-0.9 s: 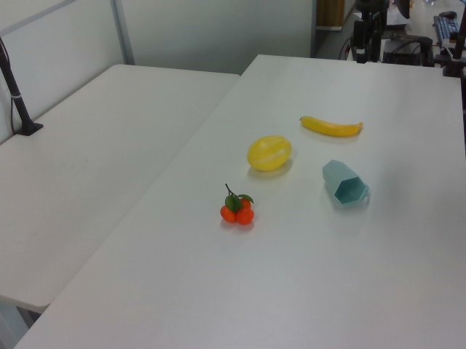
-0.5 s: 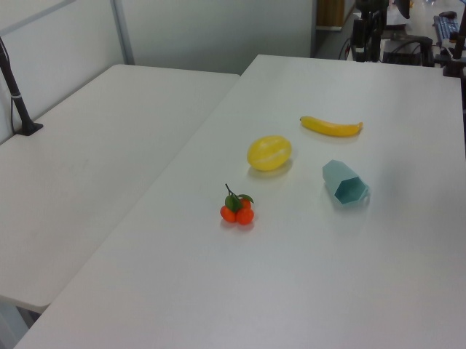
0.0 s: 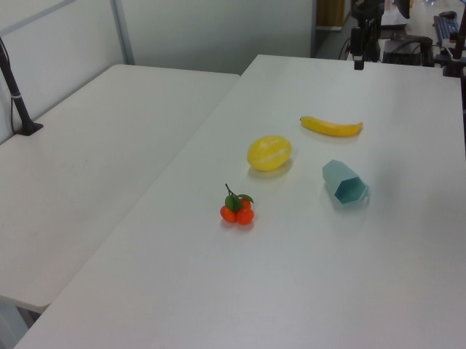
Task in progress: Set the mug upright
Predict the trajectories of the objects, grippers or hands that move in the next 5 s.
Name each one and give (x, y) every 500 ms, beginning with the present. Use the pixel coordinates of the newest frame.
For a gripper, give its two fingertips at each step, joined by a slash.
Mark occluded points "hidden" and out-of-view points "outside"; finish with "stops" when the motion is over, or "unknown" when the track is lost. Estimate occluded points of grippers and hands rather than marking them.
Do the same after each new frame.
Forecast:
teal hexagonal mug: (345, 182) (345, 182) (345, 182) (345, 182) (345, 182) (345, 182) (345, 182) (345, 182) (342, 182) (324, 162) (311, 152)
robot gripper: (358, 69)/(361, 63) (358, 77)/(360, 70) (351, 96)/(352, 89) (345, 123)/(344, 117) (348, 154)/(343, 152) (360, 177)/(352, 176) (365, 186)/(356, 184) (355, 197)/(348, 190) (344, 188)/(342, 183) (326, 166)/(325, 162) (312, 149)/(310, 145)

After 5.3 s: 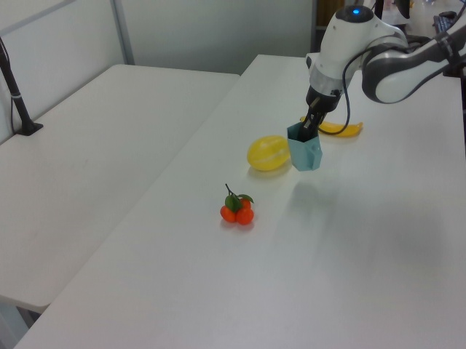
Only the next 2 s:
teal hexagonal mug: (304, 148) (305, 159) (304, 162) stops
robot gripper: (305, 140)/(303, 137) (305, 148)/(302, 144) (303, 150)/(300, 144) (301, 134)/(298, 123) (301, 116)/(297, 102)

